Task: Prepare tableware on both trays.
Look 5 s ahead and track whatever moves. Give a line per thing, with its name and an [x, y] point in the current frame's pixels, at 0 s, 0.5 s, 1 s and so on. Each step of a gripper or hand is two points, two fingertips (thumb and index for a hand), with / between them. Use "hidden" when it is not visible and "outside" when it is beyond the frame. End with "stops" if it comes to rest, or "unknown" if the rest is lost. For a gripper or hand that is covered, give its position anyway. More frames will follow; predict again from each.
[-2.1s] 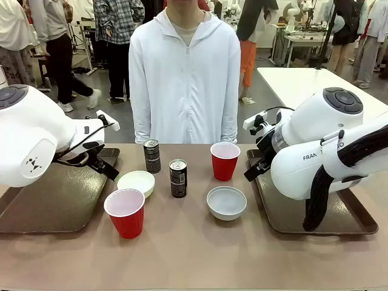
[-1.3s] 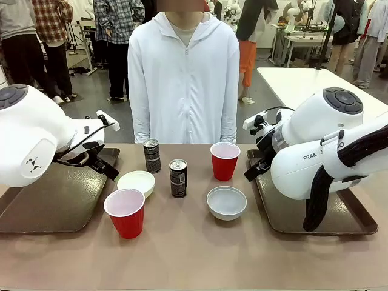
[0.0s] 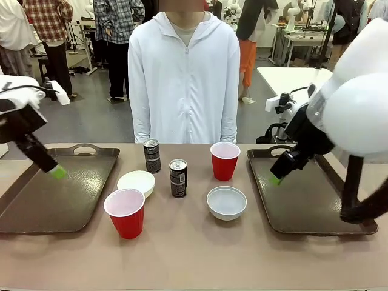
black soda can: [178, 178] [178, 178] [178, 178] [178, 178] [178, 178] [178, 178] [178, 178] [178, 178] [178, 166] [179, 85] [216, 80]
hand on the right: outside outside outside outside outside outside [191, 140]/[196, 142] [172, 171]/[182, 178] [171, 165]/[179, 176] [174, 89]/[174, 96] [210, 83]/[212, 88]
robot's left gripper: [60, 177]/[47, 161] [59, 175]/[47, 168] [31, 141]/[29, 151] outside outside outside outside outside [2, 140]/outside [60, 126]/[41, 135] [105, 152]/[81, 150]
robot's right gripper: [298, 169]/[274, 183] [307, 172]/[285, 180] [339, 176]/[325, 170] [383, 184]/[378, 172] outside/[387, 176] outside stops

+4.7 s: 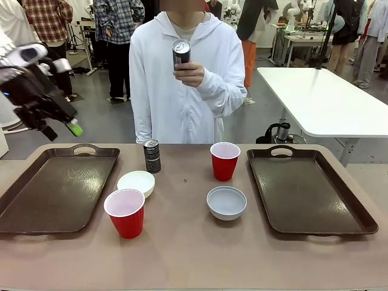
black soda can: [181, 57] [240, 95] [291, 131] [312, 152] stops
black soda can: [152, 156] [152, 156] [152, 156] [152, 156] [152, 156] [152, 156] [152, 156] [152, 156] [152, 156] [153, 156] [143, 150]
white bowl: [136, 185] [136, 185] [136, 185] [136, 185] [137, 185] [140, 186] [132, 182] [106, 167] [74, 153] [54, 153] [52, 162]
hand on the left: outside outside outside outside outside outside outside outside [156, 132]/[153, 137] [162, 147]/[152, 154] [153, 149]/[143, 154]
hand on the right: [176, 62]/[175, 66] [232, 97]/[238, 103] [281, 131]/[294, 138] [302, 155]/[317, 154] outside outside outside outside outside outside outside
robot's left gripper: [77, 134]/[56, 139] [119, 157]/[94, 153] [132, 168]/[108, 165] [135, 185]/[124, 184] [131, 185]/[127, 184] [128, 185]/[126, 185] [120, 182]/[119, 182] [91, 165]/[90, 165] [61, 154]/[60, 154] [37, 153]/[36, 153] [37, 160]/[36, 160]

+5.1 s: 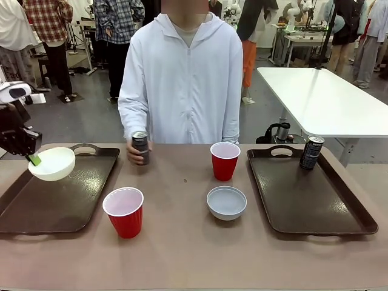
black soda can: [141, 149] [85, 152] [72, 154] [70, 156] stops
white bowl: [52, 164] [22, 199] [28, 202] [43, 197] [57, 197] [61, 199] stops
hand on the left: [151, 149]/[141, 153] [94, 155]/[79, 157] outside outside outside outside outside outside outside outside outside
hand on the right: outside outside outside outside outside outside outside outside outside [211, 137]/[213, 141] [220, 151]/[241, 160]
robot's left gripper: [38, 164]/[37, 164] [19, 189]/[18, 189] outside [12, 193]/[11, 193] [46, 197]/[45, 197] [55, 194]/[41, 193] [44, 188]/[27, 188] [28, 180]/[1, 179] [28, 180]/[1, 179] [23, 174]/[7, 176] outside
robot's right gripper: outside outside outside outside outside outside outside outside outside outside [369, 147]/[353, 134]

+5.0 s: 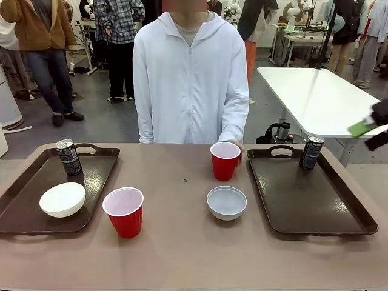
red plastic cup: [225, 161] [222, 162] [186, 104] [176, 56] [196, 107] [228, 128] [261, 149] [287, 165] stops
hand on the right: [220, 151]/[241, 160] [210, 157]/[235, 167] [187, 101]/[184, 119] [182, 61]/[168, 74] [195, 98]/[200, 104] [207, 113]/[212, 117] [218, 128]/[225, 131] [227, 140]/[235, 141] outside outside outside
robot's right gripper: [369, 147]/[353, 134] [323, 154]/[296, 149] [305, 156]/[276, 155] [300, 159]/[270, 159] [283, 163]/[254, 163] [346, 174]/[309, 182] [365, 182]/[326, 186] [325, 176]/[291, 177] [274, 179]/[243, 180] [263, 179]/[233, 182] [254, 193]/[231, 194]

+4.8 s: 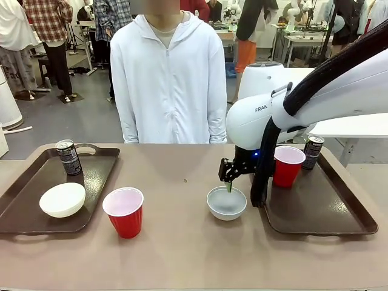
light gray bowl: [227, 203] [227, 203] [227, 202] [226, 194] [236, 187] [285, 188] [317, 186] [308, 184] [298, 190] [294, 195] [293, 196]
red plastic cup: [124, 212] [124, 212] [124, 212] [124, 212] [125, 208] [130, 192] [118, 167] [93, 159] [87, 165] stops
hand on the left: outside outside outside outside [143, 181]/[101, 198] [143, 174]/[107, 190] [131, 155]/[99, 169] [110, 151]/[81, 155] [106, 155]/[83, 151] outside outside
robot's right gripper: [259, 188]/[230, 190] [247, 198]/[237, 199] [245, 202]/[242, 202] [243, 199]/[242, 199] [249, 181]/[248, 181] [304, 195]/[303, 195] [337, 184]/[336, 184] [324, 185]/[323, 185] [312, 195]/[311, 195] [323, 198]/[299, 196] [324, 195]/[303, 193]

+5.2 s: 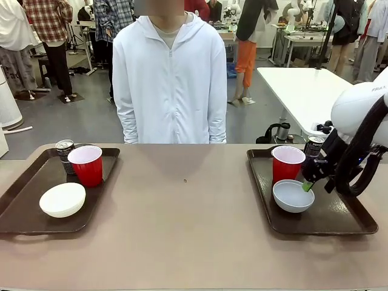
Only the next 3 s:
robot's right gripper: [329, 191]/[304, 189] [351, 185]/[319, 184] [357, 185]/[324, 184] [357, 186]/[324, 185] [356, 186]/[326, 181] [367, 182]/[357, 159] [382, 179]/[376, 153]

